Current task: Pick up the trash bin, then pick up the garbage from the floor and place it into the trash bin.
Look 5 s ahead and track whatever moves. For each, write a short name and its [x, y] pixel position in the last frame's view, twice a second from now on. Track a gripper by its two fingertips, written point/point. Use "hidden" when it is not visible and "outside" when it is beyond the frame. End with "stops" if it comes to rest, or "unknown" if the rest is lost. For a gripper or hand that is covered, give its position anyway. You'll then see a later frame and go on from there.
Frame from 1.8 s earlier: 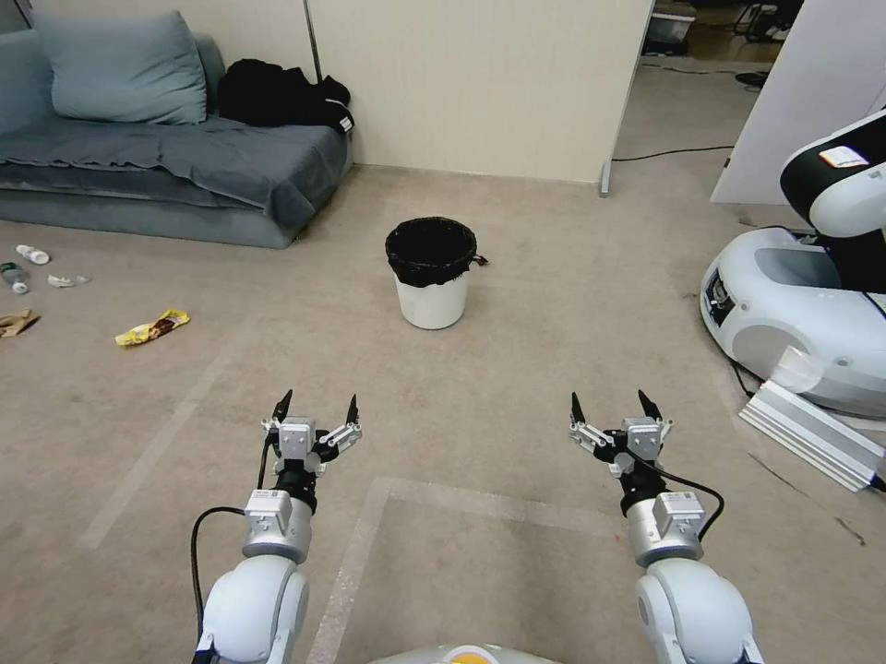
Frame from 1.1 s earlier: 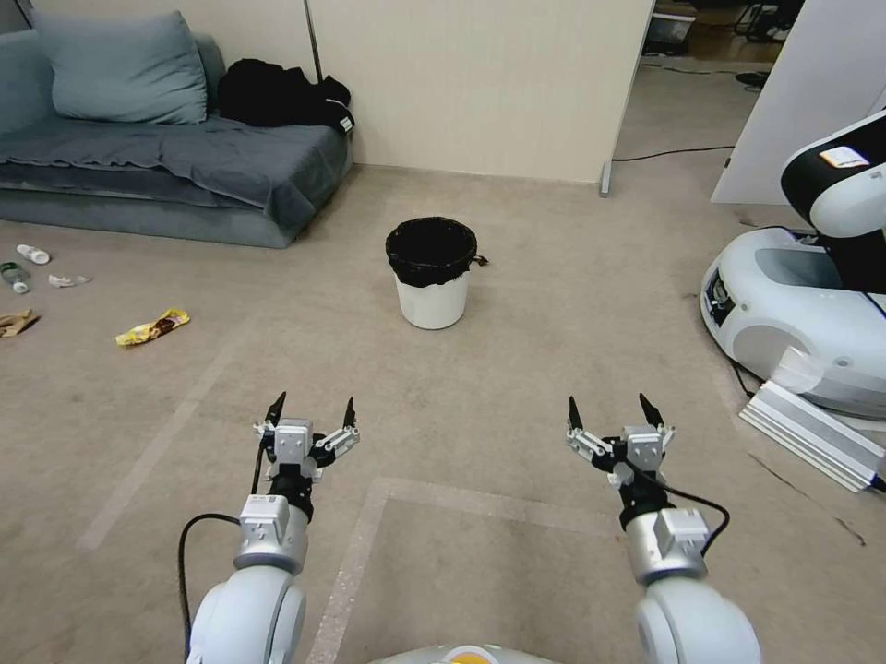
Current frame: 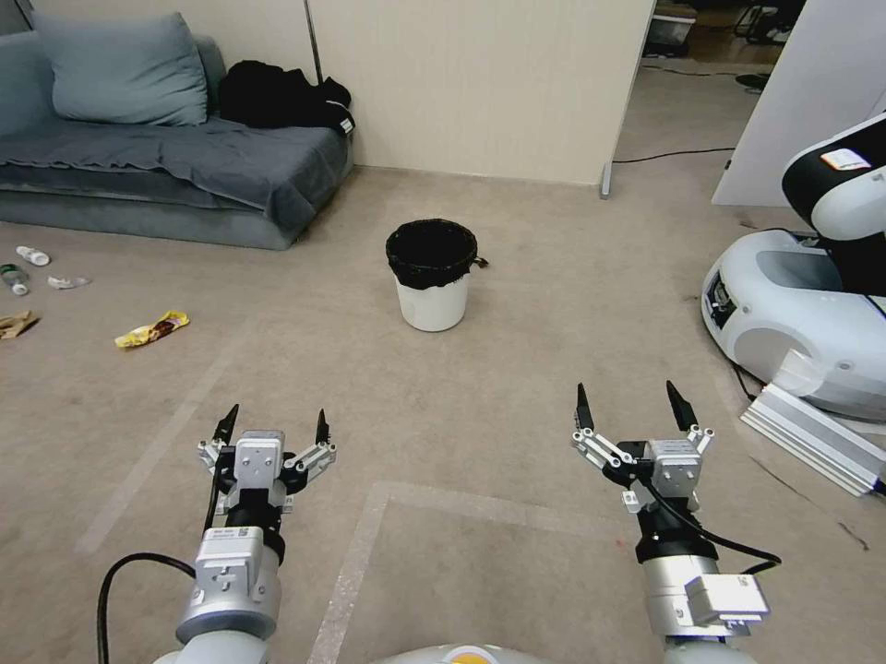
white trash bin with black liner: [432, 274] [429, 308] [427, 347] [427, 402] [425, 447] stops
white, yellow and brown snack wrapper: [468, 250] [469, 277] [471, 305] [475, 343] [478, 372] stops
yellow and brown snack wrapper: [152, 329] [120, 371] [85, 418] [40, 484] [8, 534] stops
robot's left gripper: [238, 409]/[322, 412] [239, 411]/[322, 413] [236, 411]/[320, 412] [236, 413]/[320, 413] [236, 415]/[320, 414] [252, 429]/[333, 428] [297, 427]/[366, 425] [305, 432]/[368, 428] [320, 445]/[375, 438] [340, 445]/[389, 436] [360, 444]/[381, 439]
robot's right gripper: [667, 386]/[581, 388] [669, 383]/[583, 386] [670, 381]/[583, 384] [666, 382]/[579, 387] [661, 378]/[574, 386] [658, 376]/[571, 386] [648, 375]/[563, 385] [636, 374]/[554, 386] [626, 370]/[545, 386] [616, 375]/[537, 392] [616, 375]/[537, 393]

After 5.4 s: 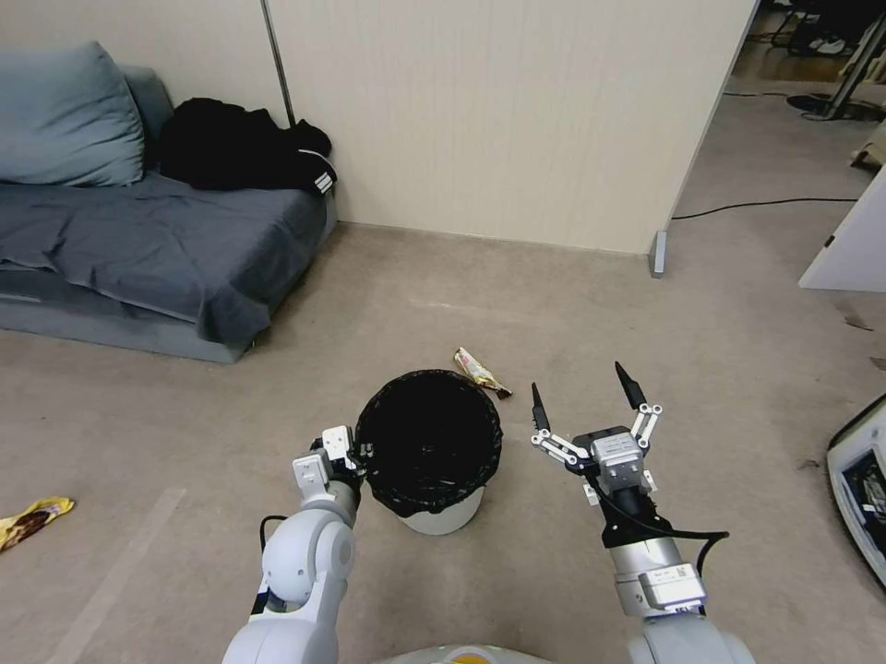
white trash bin with black liner: [429, 450] [422, 455] [386, 459] [362, 466] [360, 469] [360, 464] [358, 459] [353, 461] [348, 464] stops
white, yellow and brown snack wrapper: [480, 373] [479, 372] [478, 372] [478, 372] [478, 378] [479, 409] [481, 440] stops
yellow and brown snack wrapper: [15, 528] [11, 528] [9, 530] [8, 531] [6, 539] [2, 580] hidden hidden hidden hidden hidden
robot's left gripper: [370, 454]/[372, 453] [357, 464]/[359, 464] [302, 430]/[302, 430] [277, 446]/[277, 446] [274, 446]/[275, 446] [274, 442]/[274, 442] [271, 438]/[272, 438] [268, 442]/[269, 442] [260, 445]/[260, 444] stops
robot's right gripper: [615, 367]/[535, 387] [630, 359]/[546, 373] [617, 355]/[534, 371] [611, 363]/[530, 380] [600, 370]/[521, 389] [597, 371]/[519, 390] [592, 370]/[514, 392] [581, 358]/[509, 384] [532, 366]/[479, 391] [500, 416]/[459, 447] [515, 440]/[479, 470]

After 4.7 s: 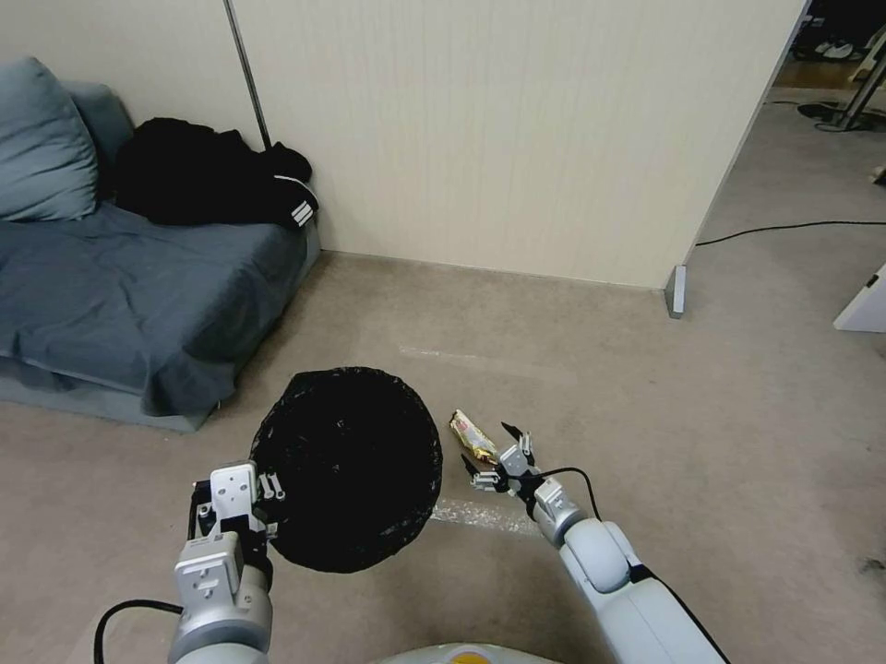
white trash bin with black liner: [346, 469] [348, 469] [351, 471] [352, 472] [354, 473] [359, 479] [365, 484] [364, 480] stops
white, yellow and brown snack wrapper: [482, 443] [482, 443] [482, 443] [485, 442] [493, 434] [477, 385] [417, 315] [396, 357] [376, 399] [363, 441] [377, 481]
robot's left gripper: [259, 450]/[259, 450] [261, 450]/[261, 450] [265, 451]/[265, 451] [266, 452]/[266, 452] [267, 452]/[268, 452] [275, 457]/[276, 457] [283, 460]/[284, 460] [284, 459]/[284, 459] stops
robot's right gripper: [503, 427]/[465, 458] [516, 444]/[481, 472] [513, 450]/[482, 474] [505, 458]/[493, 467] [508, 460]/[508, 460] [491, 398]/[491, 398] [394, 364]/[394, 364] [347, 443]/[347, 443] [372, 441]/[369, 444] [390, 425]/[360, 463] [408, 411]/[356, 476]

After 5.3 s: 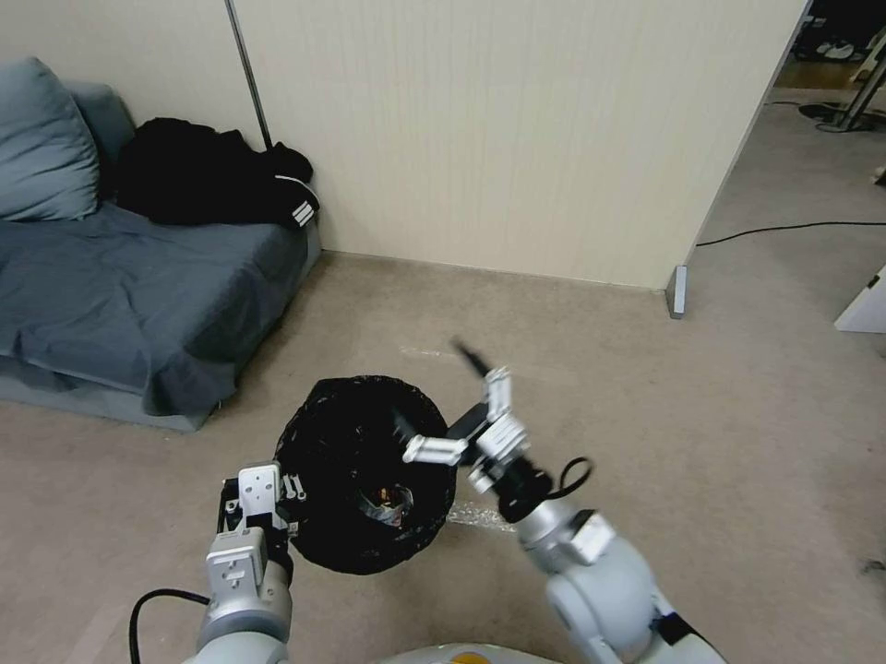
yellow and brown snack wrapper: hidden hidden [1, 609] [42, 559] [117, 479] [225, 413] [327, 371] [408, 356] [467, 353] [471, 357] [474, 381]
robot's right gripper: [458, 339]/[389, 392] [572, 353]/[494, 372] [576, 385]/[501, 401] [577, 384]/[502, 400] [576, 381]/[502, 397] [572, 381]/[498, 398] stops

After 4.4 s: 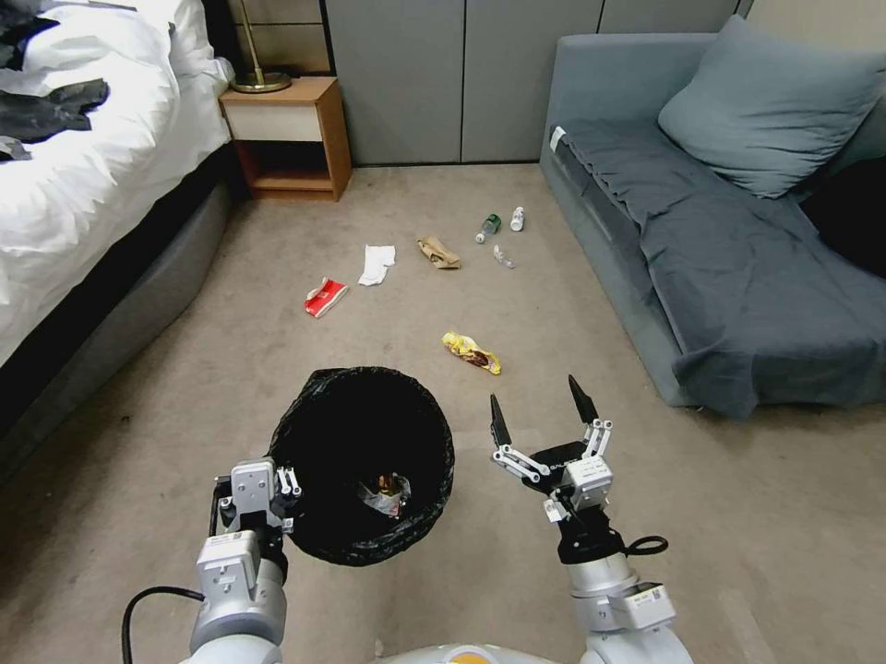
yellow and brown snack wrapper: [471, 353] [473, 376] [476, 414] [478, 474] [480, 484] stops
robot's right gripper: [569, 380]/[494, 399] [570, 380]/[495, 400] [570, 380]/[495, 399] [571, 380]/[496, 400] [569, 379]/[494, 400] [539, 384]/[475, 411] [494, 417]/[451, 456] [506, 443]/[469, 476] [515, 454]/[478, 484] [512, 469]/[477, 497] [504, 476]/[485, 491]

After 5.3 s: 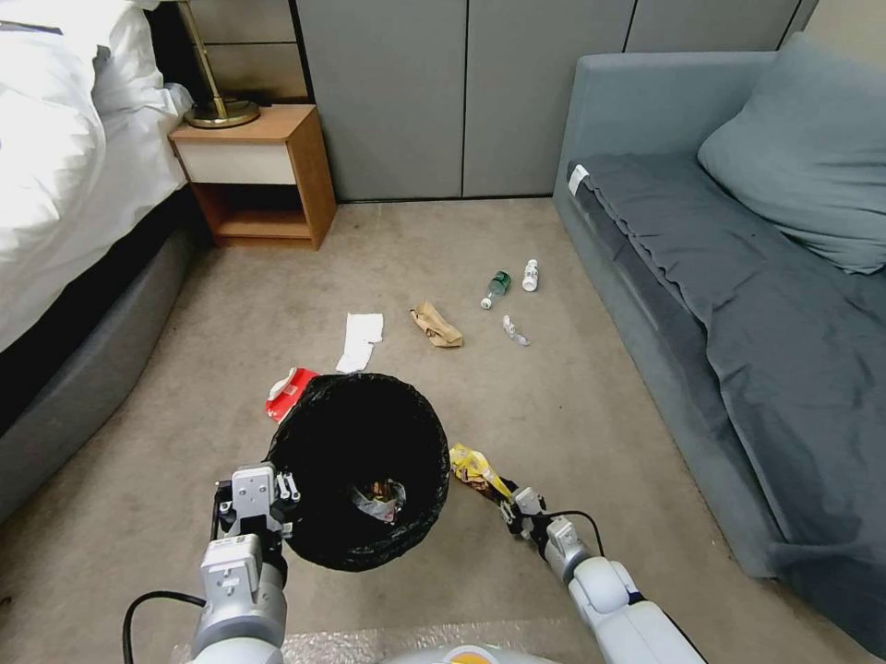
yellow and brown snack wrapper: [482, 477] [486, 469] [447, 421] [408, 372] [385, 400] [366, 447] [347, 494] stops
robot's right gripper: [500, 480]/[491, 487] [497, 478]/[497, 478] [491, 402]/[491, 402] [439, 358]/[438, 358] [387, 450]/[386, 450] [395, 455]/[385, 465] [411, 440]/[371, 482] [427, 422]/[370, 481] [539, 350]/[460, 382] [598, 394]/[522, 409] [607, 390]/[531, 404]

